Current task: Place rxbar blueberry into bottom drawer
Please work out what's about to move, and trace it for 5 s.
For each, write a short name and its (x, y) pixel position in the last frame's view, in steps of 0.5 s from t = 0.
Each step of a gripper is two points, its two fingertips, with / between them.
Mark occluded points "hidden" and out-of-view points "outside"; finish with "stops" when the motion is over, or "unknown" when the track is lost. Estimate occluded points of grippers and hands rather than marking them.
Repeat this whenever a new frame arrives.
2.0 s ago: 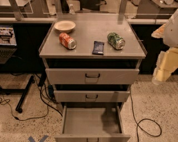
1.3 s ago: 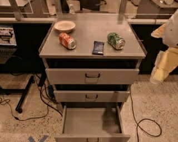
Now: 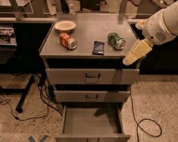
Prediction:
robot gripper with yellow fingers: (126, 63)/(136, 26) (109, 61)/(117, 28) (101, 61)/(107, 29) (97, 61)/(101, 31) (92, 60)/(95, 33) (95, 61)/(99, 35) (96, 62)/(100, 38) (96, 64)/(99, 42) (95, 64)/(98, 42) (94, 60)/(98, 42) (95, 57)/(98, 42)

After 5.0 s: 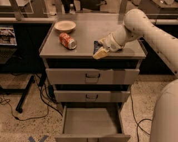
dark blue rxbar snack bar: (99, 48) (99, 48) (99, 48) (99, 48) (97, 49) (98, 49) (98, 52) (99, 60) (102, 71) (102, 71) (102, 77)
robot gripper with yellow fingers: (95, 57)/(98, 42) (95, 57)/(98, 42) (95, 57)/(98, 42) (95, 55)/(97, 43) (96, 49)/(94, 46) (95, 48)/(93, 45) (95, 51)/(94, 48) (99, 56)/(97, 52) (101, 62)/(99, 59) (102, 65)/(100, 61) (102, 71)/(100, 67)

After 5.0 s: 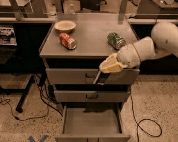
dark blue rxbar snack bar: (102, 77) (102, 89) (102, 102) (102, 103) (100, 106) (98, 110) (96, 113) (97, 117) (98, 120) (99, 122) (100, 124)
robot gripper with yellow fingers: (102, 71)/(100, 67) (103, 84)/(101, 81) (103, 98)/(102, 95) (102, 100)/(100, 96) (100, 102)/(98, 99) (98, 108)/(97, 105) (95, 111)/(94, 108) (96, 114)/(95, 111) (97, 117)/(95, 114) (98, 119)/(96, 117) (98, 120)/(97, 118)

